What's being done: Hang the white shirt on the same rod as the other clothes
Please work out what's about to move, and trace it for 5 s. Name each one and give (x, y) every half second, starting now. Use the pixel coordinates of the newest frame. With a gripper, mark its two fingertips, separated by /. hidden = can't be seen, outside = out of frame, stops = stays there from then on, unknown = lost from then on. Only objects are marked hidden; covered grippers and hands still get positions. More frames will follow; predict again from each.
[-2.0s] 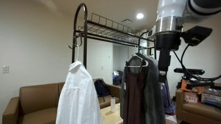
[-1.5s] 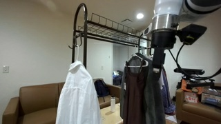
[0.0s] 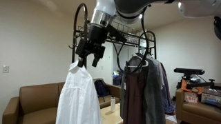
white shirt on hanger: (78, 97) (78, 97) (78, 97) (78, 97) (74, 96) (69, 96) (74, 96) (77, 96) stops
gripper: (94, 67)/(81, 67) (92, 67)/(77, 66) (92, 73)/(76, 74) (88, 77)/(77, 77) (83, 78)/(81, 78) (79, 76)/(77, 76) (81, 70)/(79, 70) (80, 66)/(78, 66) (85, 73)/(75, 72) (98, 75)/(81, 77) (99, 77)/(81, 79)

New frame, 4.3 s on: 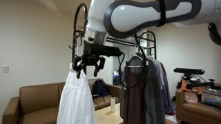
gripper: (94, 76)/(79, 77) (98, 76)/(81, 78) (92, 76)/(74, 77) (89, 79)/(72, 80) (94, 96)/(77, 97) (98, 92)/(82, 92) (96, 88)/(79, 87) (92, 87)/(82, 88) (89, 82)/(87, 83) (88, 79)/(87, 79) (86, 70)/(85, 70)

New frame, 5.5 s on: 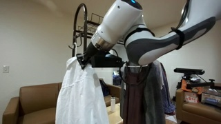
white shirt on hanger: (80, 94) (82, 92) (82, 90) (83, 95) (85, 99) (94, 100) (105, 99) (121, 98) (141, 98) (136, 97) (125, 95)
gripper: (84, 68)/(82, 68) (86, 66)/(84, 66) (82, 59)/(81, 59) (74, 59)/(73, 59) (78, 75)/(77, 75) (94, 78)/(93, 78) (101, 78)/(100, 78) (116, 79)/(115, 80) (132, 81)/(131, 81) (128, 78)/(127, 77) (121, 68)/(119, 67)

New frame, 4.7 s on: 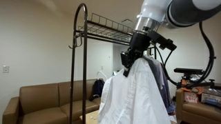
white shirt on hanger: (133, 97) (121, 94) (119, 92) (117, 89) (111, 87) (106, 86) (105, 87) (104, 89) (104, 90) (104, 91) (100, 91)
gripper: (127, 76)/(125, 76) (119, 65)/(118, 64) (117, 61)/(116, 60) (116, 52)/(115, 52) (113, 50)/(112, 49) (109, 50)/(108, 49) (107, 52)/(106, 52) (106, 55)/(105, 55) (109, 57)/(101, 54) (122, 45)/(111, 41) (133, 52)/(123, 48)

